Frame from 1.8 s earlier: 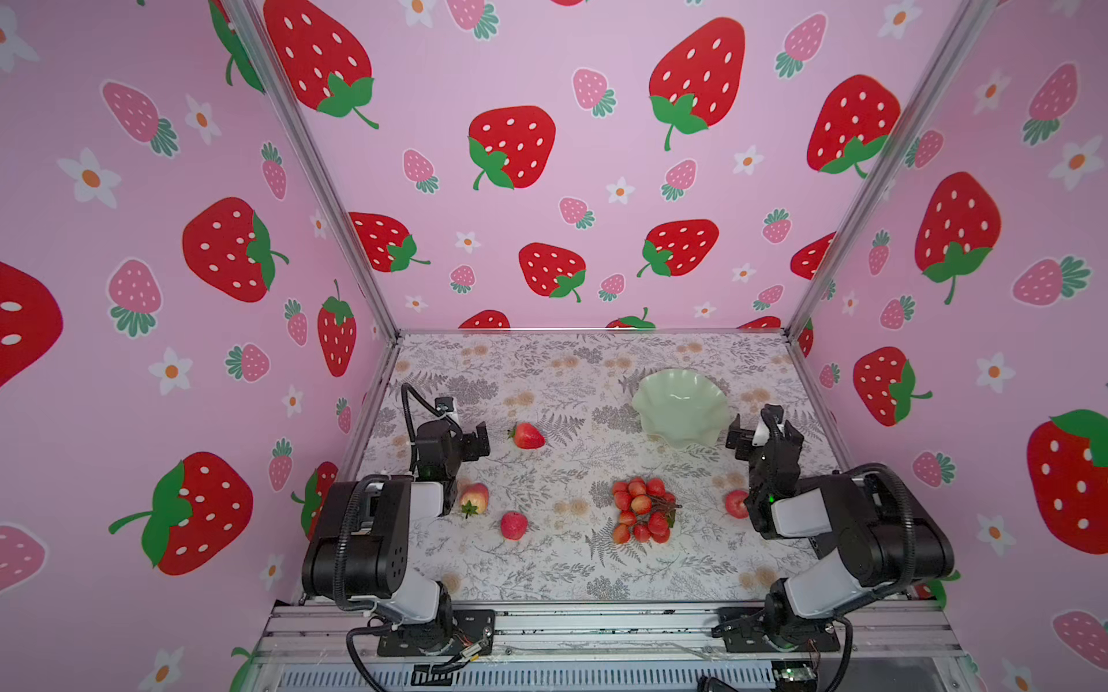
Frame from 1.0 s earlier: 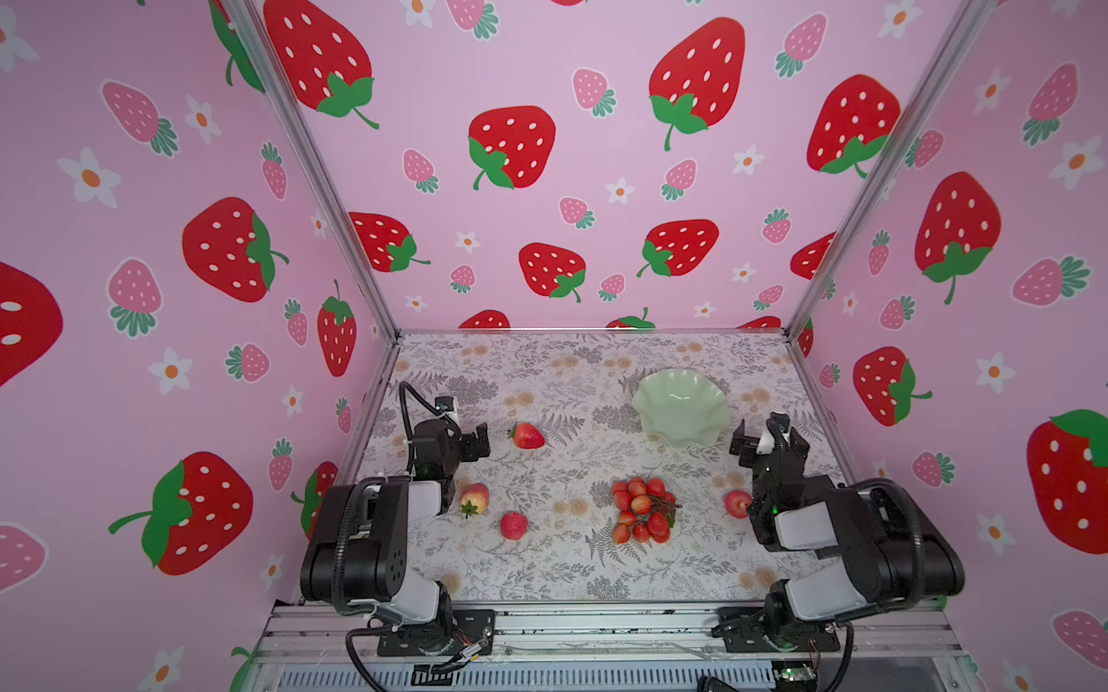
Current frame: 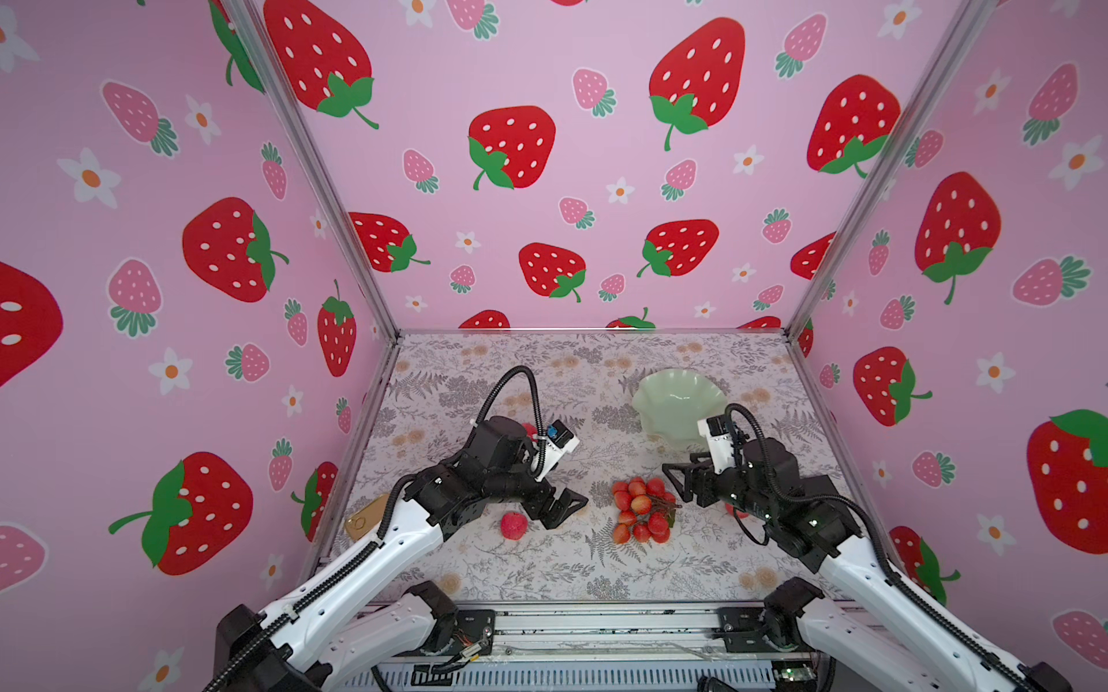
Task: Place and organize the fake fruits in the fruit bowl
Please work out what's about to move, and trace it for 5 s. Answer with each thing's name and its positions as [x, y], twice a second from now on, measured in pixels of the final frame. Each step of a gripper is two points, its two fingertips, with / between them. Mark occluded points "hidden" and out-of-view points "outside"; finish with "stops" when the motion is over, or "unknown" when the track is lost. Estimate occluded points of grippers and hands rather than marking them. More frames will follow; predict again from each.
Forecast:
bunch of small red fruits: [644, 509] [644, 509] [644, 509] [631, 450] [663, 399] [677, 398] [676, 415] stops
robot's left gripper: [558, 466]/[586, 502] [563, 469]/[589, 505] [563, 469]/[589, 505] [562, 468]/[588, 505] [560, 466]/[587, 503] [556, 462]/[584, 499] [550, 458]/[581, 494] [512, 433]/[555, 446] [469, 449]/[517, 453] [465, 459]/[512, 464] [464, 457]/[512, 462]
robot's right gripper: [662, 468]/[686, 460] [651, 501]/[670, 499] [657, 505]/[662, 504] [645, 447]/[647, 447] [691, 365]/[693, 365] [692, 393]/[694, 393] [687, 396]/[698, 397] [645, 376]/[675, 367] [558, 415]/[577, 395] [518, 437]/[532, 412] [517, 439]/[531, 417]

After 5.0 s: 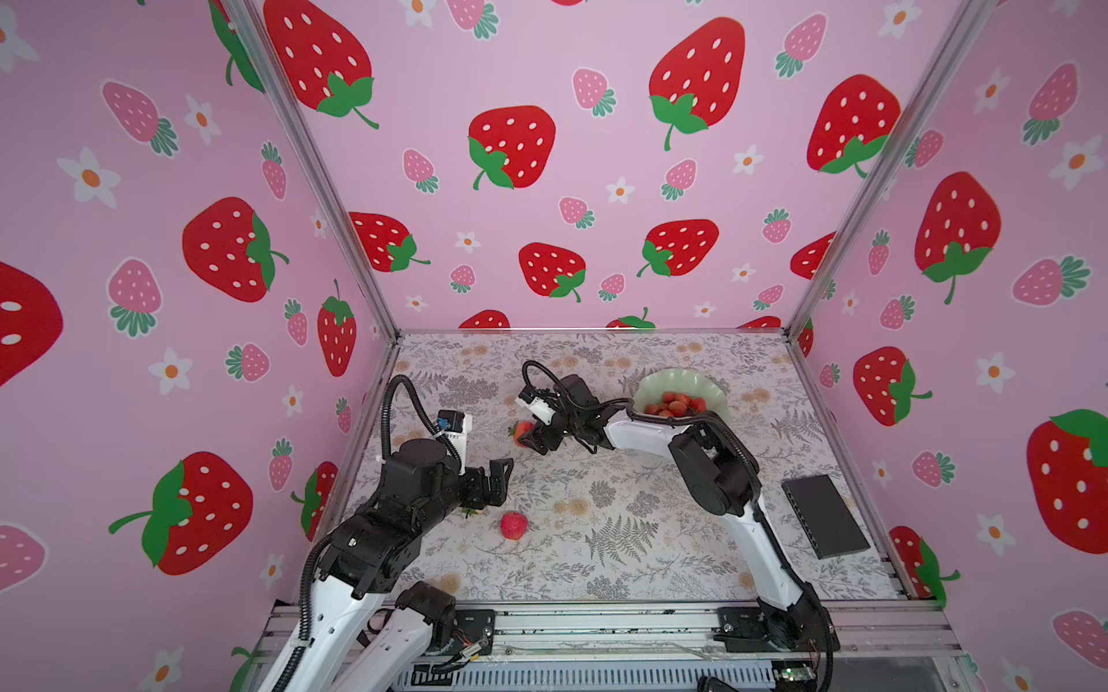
large red strawberry: [526, 432] [530, 427] [582, 388] [630, 378] [651, 387] [656, 392] [659, 391] [660, 391] [660, 391] hidden [660, 391]
robot's left gripper: [464, 457]/[511, 462] [465, 458]/[512, 463] [472, 454]/[518, 460] [530, 446]/[568, 460] [534, 446]/[573, 464] [510, 439]/[554, 450] [470, 461]/[516, 456] [455, 495]/[495, 483] [462, 498]/[494, 489] [468, 504]/[493, 497] [517, 431]/[542, 435]
robot's right gripper: [517, 438]/[531, 417] [517, 435]/[526, 422] [540, 411]/[551, 398] [636, 371]/[652, 365] [639, 382]/[656, 376] [640, 384]/[662, 376] [643, 366]/[673, 354] [596, 429]/[621, 410] [597, 428]/[623, 408] [598, 433]/[624, 412] [652, 402]/[681, 395]

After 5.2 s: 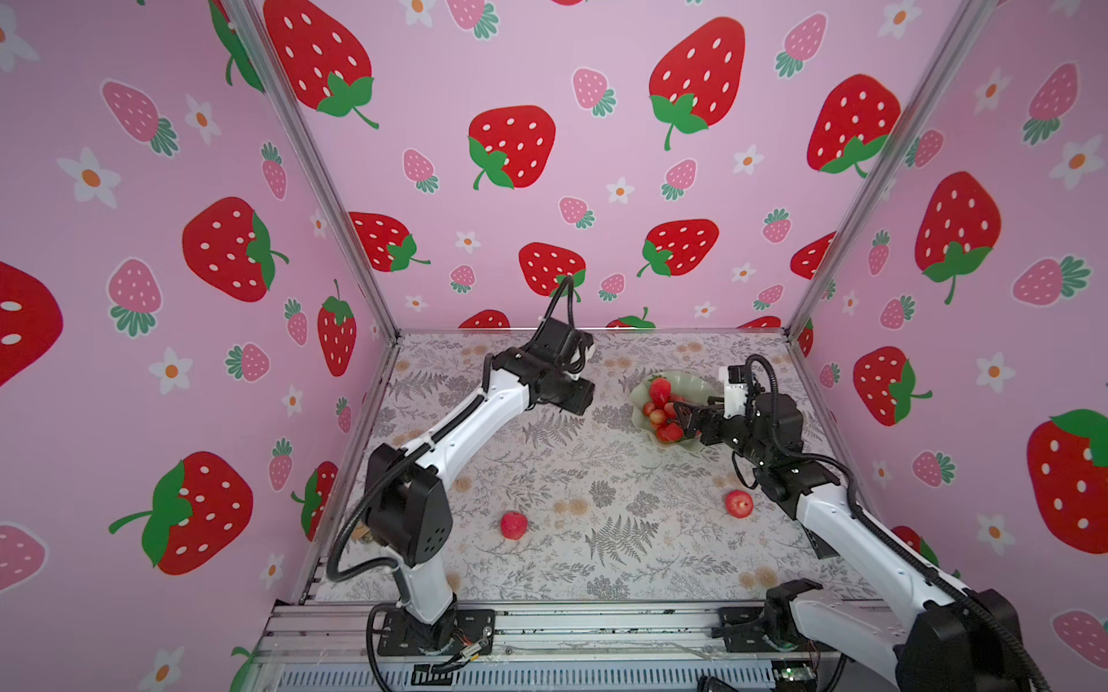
robot's left gripper: [569, 392]/[591, 402] [631, 388]/[646, 405] [640, 393]/[654, 411] [642, 386]/[658, 408] [641, 372]/[661, 397] [591, 454]/[618, 491] [605, 459]/[628, 497] [600, 449]/[625, 488] [589, 432]/[618, 469] stops
robot's right gripper: [675, 404]/[705, 401] [685, 427]/[715, 424] [688, 433]/[718, 430] [689, 434]/[720, 432] [695, 435]/[727, 440] [706, 472]/[740, 485] [711, 493]/[743, 504] [713, 483]/[735, 491] [702, 373]/[722, 377] [680, 376]/[697, 379] [674, 371]/[699, 375]

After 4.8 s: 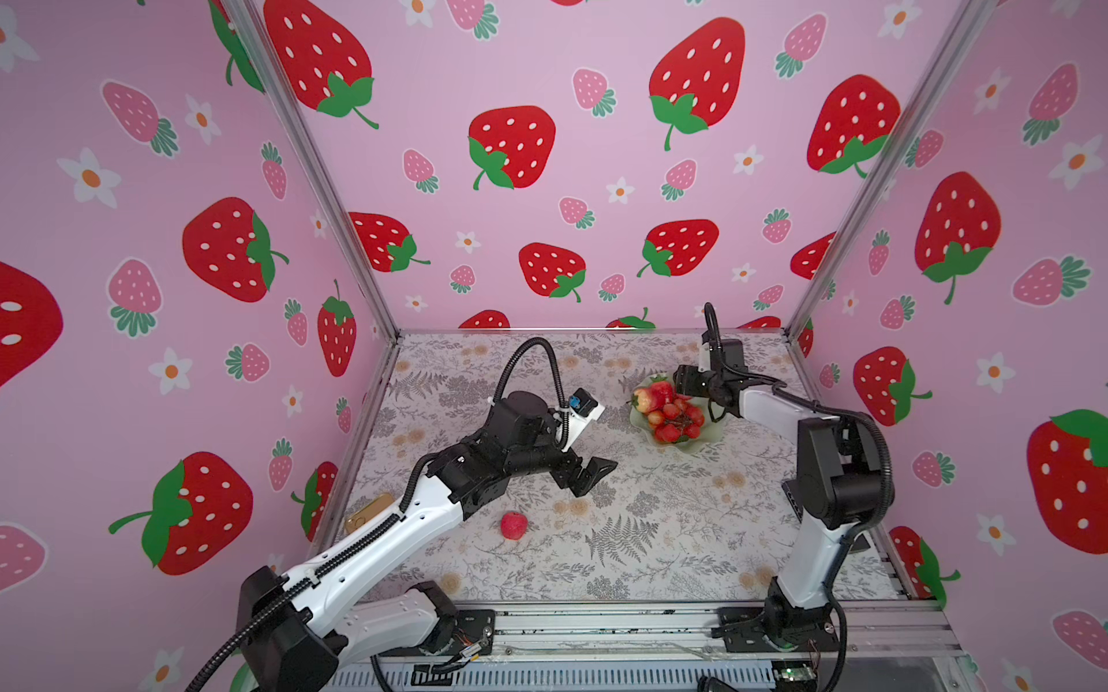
round pinkish-red fruit: [514, 524] [514, 524] [514, 524] [514, 524] [514, 524] [518, 517] [521, 511] [526, 503] hidden hidden hidden
robot's left gripper: [585, 428]/[615, 465] [574, 425]/[606, 462] [478, 489]/[527, 497] [438, 504]/[492, 503] [417, 502]/[473, 498] [412, 502]/[468, 498] [419, 499]/[474, 495] [441, 487]/[493, 491] [562, 432]/[601, 454] [578, 422]/[616, 445] [579, 419]/[617, 443]
robot's right gripper: [675, 372]/[698, 376] [665, 358]/[693, 359] [561, 489]/[581, 462] [500, 518]/[513, 482] [490, 532]/[501, 499] [494, 527]/[505, 498] [509, 525]/[521, 497] [528, 492]/[539, 473] [647, 375]/[668, 369] [699, 388]/[720, 388] [698, 396]/[719, 396]

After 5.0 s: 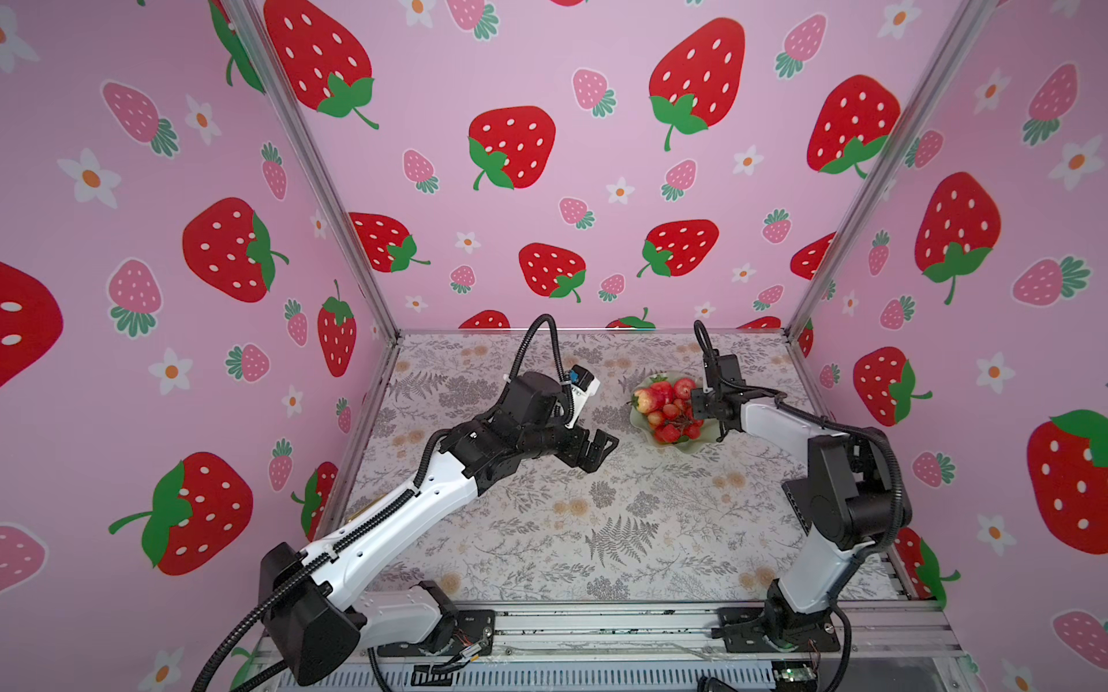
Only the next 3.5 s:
robot's left gripper: [579, 419]/[617, 443] [579, 419]/[617, 443] [558, 401]/[598, 428] [441, 421]/[486, 421] [429, 443]/[472, 437] [438, 432]/[480, 428] stops
robot's right gripper: [698, 396]/[719, 396] [694, 394]/[721, 394] [712, 352]/[757, 356] [768, 424]/[813, 444] [768, 445]/[813, 464] [760, 429]/[807, 442] [737, 427]/[781, 430] [730, 414]/[772, 417]

